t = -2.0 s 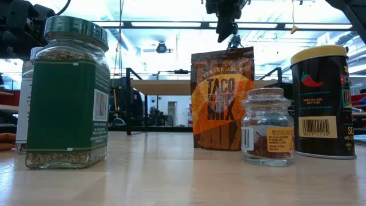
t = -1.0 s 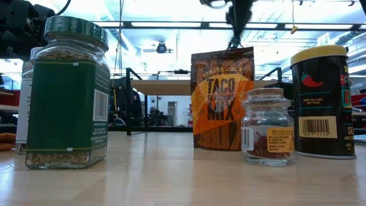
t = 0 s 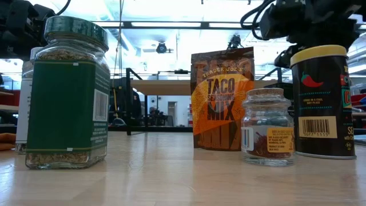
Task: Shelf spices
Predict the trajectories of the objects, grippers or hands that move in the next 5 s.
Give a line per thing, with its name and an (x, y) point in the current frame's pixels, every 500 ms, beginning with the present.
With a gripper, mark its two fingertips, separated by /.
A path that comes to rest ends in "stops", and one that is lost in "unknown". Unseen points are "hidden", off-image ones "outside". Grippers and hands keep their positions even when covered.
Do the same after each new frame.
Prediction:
black seasoning tin with yellow lid: (323, 102) (323, 102) (323, 102) (323, 102) (324, 102) (329, 101) (334, 100) stops
dark green spice tin: (290, 116) (290, 116) (290, 116) (290, 116) (290, 116) (290, 116) (290, 110) (270, 86) (220, 48) hidden hidden
robot's right gripper: (315, 88)/(302, 95) (299, 88)/(284, 92) (300, 88)/(284, 93) (307, 93)/(282, 97) (295, 71)/(266, 84) (306, 109)/(270, 116) (288, 104)/(267, 109) (254, 57)/(246, 62) (217, 43)/(215, 44) (211, 63)/(210, 64) (212, 66)/(211, 67)

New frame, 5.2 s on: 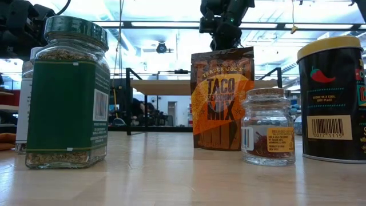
robot's left gripper: (96, 53)/(88, 43) (96, 53)/(88, 43) (95, 53)/(88, 43) (95, 53)/(88, 42) (88, 36)/(88, 36) (92, 39)/(92, 39) (100, 43)/(100, 43) outside (65, 7)/(65, 7) outside (88, 19)/outside
robot's right gripper: (212, 66)/(209, 68) (212, 67)/(210, 69) (207, 48)/(205, 50) (201, 21)/(202, 24) (142, 7)/(143, 7) (133, 42)/(133, 42) (121, 44)/(121, 45) (123, 47)/(123, 47) (120, 41)/(120, 41) (120, 40)/(120, 42) (119, 39)/(121, 45)

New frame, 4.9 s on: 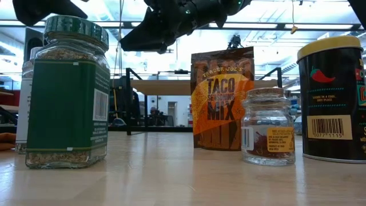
spice jar with silver lid: hidden hidden hidden hidden hidden hidden hidden hidden hidden (99, 78) (118, 60)
robot's left gripper: (87, 17)/outside (73, 22)/outside (47, 30)/(46, 6) (16, 60)/(12, 40) (15, 103)/(14, 99) (52, 98)/(56, 97) (66, 95)/(72, 94) (69, 91)/(76, 89) (71, 81)/(78, 79) (80, 63)/(87, 62) (113, 39)/(119, 36)
robot's right gripper: (120, 41)/(121, 47) (113, 29)/(116, 36) (109, 74)/(111, 75) (100, 92)/(101, 93) (96, 90)/(97, 91) (97, 92)/(99, 95) (99, 94)/(99, 96) (98, 94)/(100, 97) (98, 85)/(100, 89) (107, 58)/(108, 64) (131, 53)/(131, 61)

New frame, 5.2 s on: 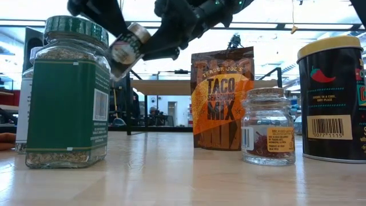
spice jar with silver lid: (126, 52) (151, 49) (161, 56) (165, 61) (165, 63) (165, 64) (165, 64) (165, 64) (166, 64) (167, 65) (170, 66)
robot's left gripper: (123, 36)/(129, 33) (144, 36)/(150, 35) (158, 44)/(164, 43) (158, 49)/(163, 48) (160, 50)/(165, 48) (150, 36)/(154, 33) (133, 44)/(134, 43) (113, 46)/(113, 46) (115, 49)/(115, 49) stops
robot's right gripper: (140, 47)/(140, 55) (162, 43)/(162, 49) (170, 52)/(172, 56) (172, 50)/(174, 54) (175, 54)/(177, 58) (189, 45)/(191, 48) (206, 56)/(207, 57) (180, 43)/(180, 43) (166, 56)/(166, 56) (160, 63)/(160, 63) (162, 67)/(162, 67)

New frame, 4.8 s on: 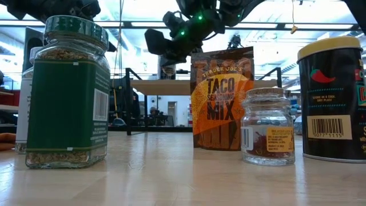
spice jar with silver lid: (168, 65) (174, 68) stops
robot's left gripper: (114, 50)/(114, 50) (114, 50)/(114, 50) (114, 50)/(114, 50) (114, 50)/(114, 50) (114, 50)/(114, 50) (114, 50)/(114, 50) (114, 50)/(114, 50) (116, 47)/(116, 47) (117, 45)/(117, 45) (125, 34)/(123, 28) (136, 18)/(134, 7)
robot's right gripper: (159, 65)/(159, 65) (165, 68)/(165, 68) (165, 64)/(165, 64) (164, 33)/(164, 33) (173, 49)/(173, 49) (175, 59)/(175, 59) (175, 59)/(175, 59) (196, 45)/(196, 45) (227, 35)/(227, 35) (256, 37)/(256, 37) (291, 47)/(291, 47)

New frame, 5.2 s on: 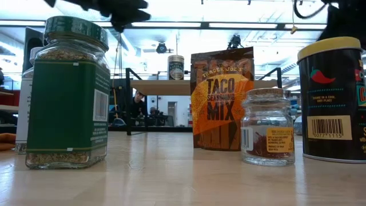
orange taco seasoning pouch: (222, 100) (222, 100) (222, 100) (222, 101) (224, 77) (201, 37) (175, 34) (159, 55) (155, 64) (154, 68) (154, 68)
robot's left gripper: (150, 17)/(148, 6) (185, 23)/(178, 12) (212, 43)/(204, 31) (218, 72)/(212, 64) (215, 73)/(215, 73) (195, 8)/(195, 8) (161, 28)/(161, 28) (151, 47)/(151, 47) (150, 61)/(150, 61) stops
robot's right gripper: (303, 66)/(303, 66) (309, 62)/(309, 62) (310, 58)/(310, 58) stops

